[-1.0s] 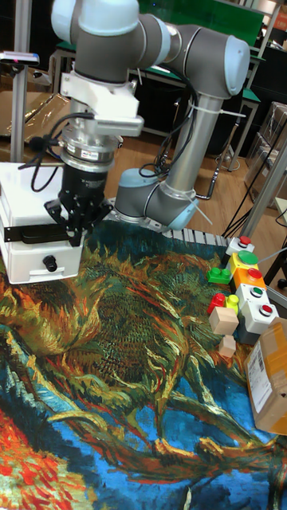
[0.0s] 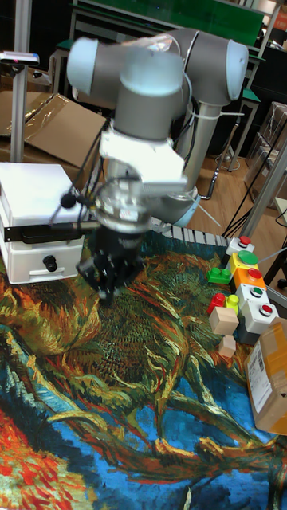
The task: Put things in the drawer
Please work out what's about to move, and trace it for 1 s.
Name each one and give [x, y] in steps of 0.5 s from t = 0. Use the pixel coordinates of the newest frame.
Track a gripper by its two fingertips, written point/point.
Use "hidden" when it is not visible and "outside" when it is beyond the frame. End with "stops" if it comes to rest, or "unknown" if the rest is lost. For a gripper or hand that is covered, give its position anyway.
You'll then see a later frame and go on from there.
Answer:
black two-finger gripper: [104, 306]/[108, 307] [114, 330]/[118, 331] [117, 340]/[122, 341]

